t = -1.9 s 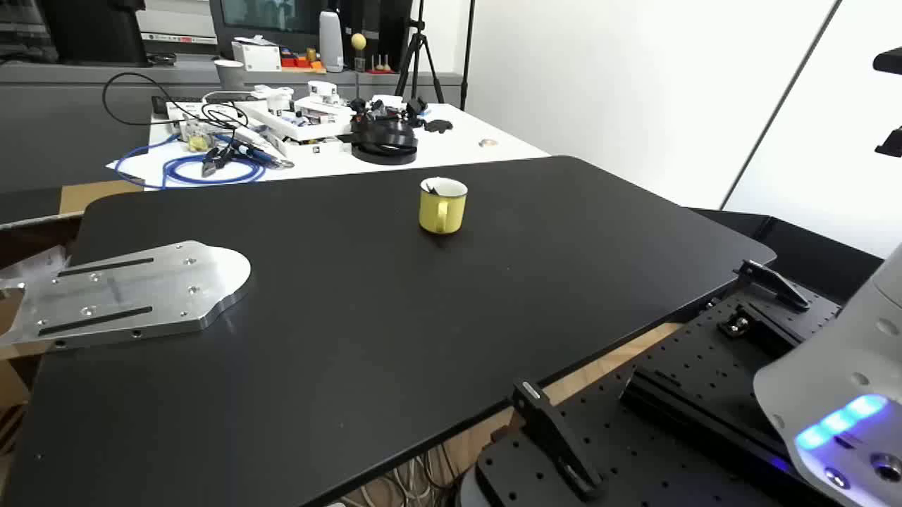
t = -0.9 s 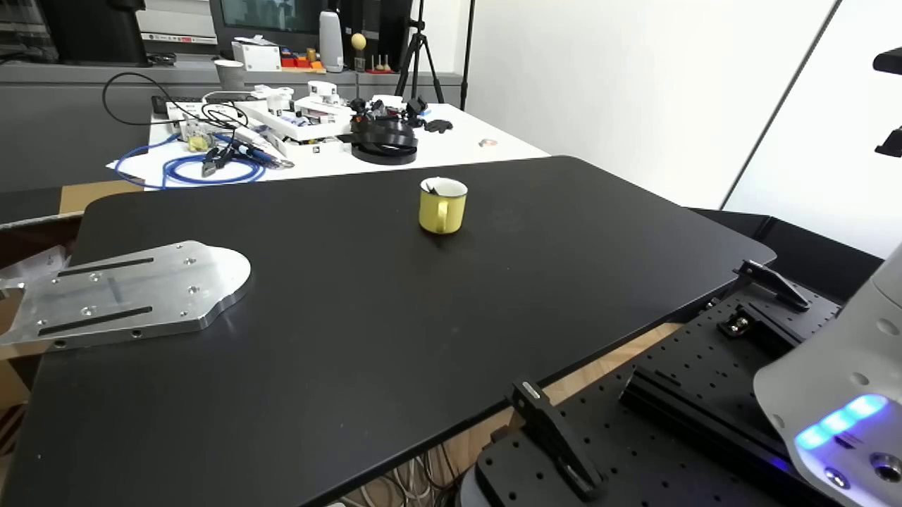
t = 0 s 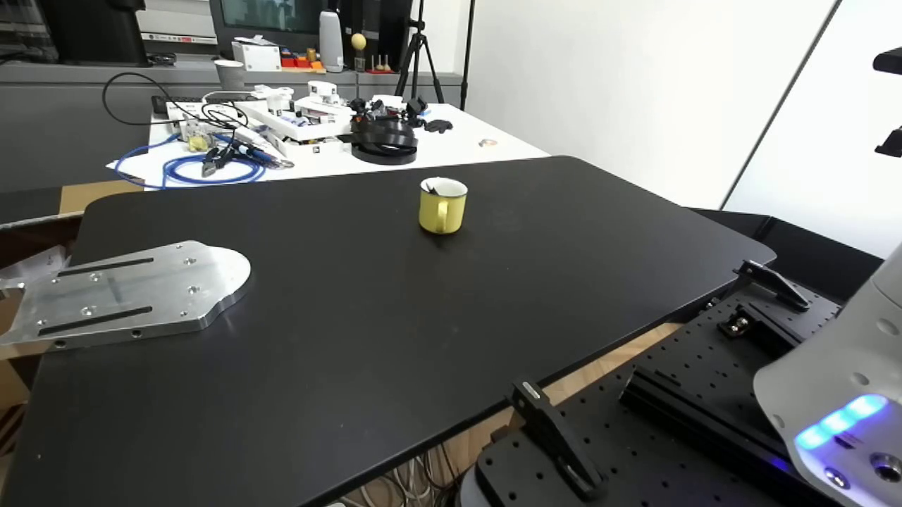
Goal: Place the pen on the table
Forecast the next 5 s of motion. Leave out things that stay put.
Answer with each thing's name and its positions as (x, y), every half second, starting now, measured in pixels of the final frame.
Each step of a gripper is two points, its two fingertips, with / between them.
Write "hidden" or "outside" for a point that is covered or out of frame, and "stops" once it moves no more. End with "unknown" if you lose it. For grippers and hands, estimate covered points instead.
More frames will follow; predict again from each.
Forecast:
gripper: outside (590, 6)/outside (528, 66)/(483, 62) (484, 101)/(437, 97) (456, 121)/(413, 115) (440, 148)/(403, 142) (441, 171)/(405, 166) (447, 184)/(411, 180) (448, 189)/(411, 186) (441, 192)/(411, 189) (429, 191)/(417, 190)

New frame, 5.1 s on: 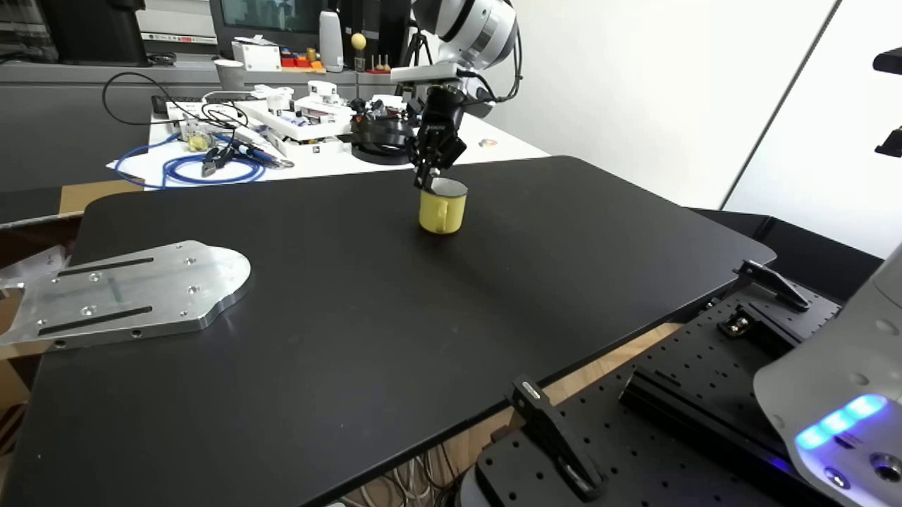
white pen with black cap: (437, 201) (425, 175) (405, 164) (385, 154) (365, 144) (371, 165) (378, 186) (391, 209) (417, 233) (429, 240) (436, 243)
gripper: (426, 189)/(419, 188) (413, 162)/(408, 161) (386, 123)/(380, 122) (377, 119)/(370, 117) (376, 141)/(368, 140) (385, 162)/(379, 162) (395, 189)/(389, 190) (418, 226)/(413, 228) (445, 245)/(440, 246) (458, 248)/(454, 250) (464, 249)/(460, 252)

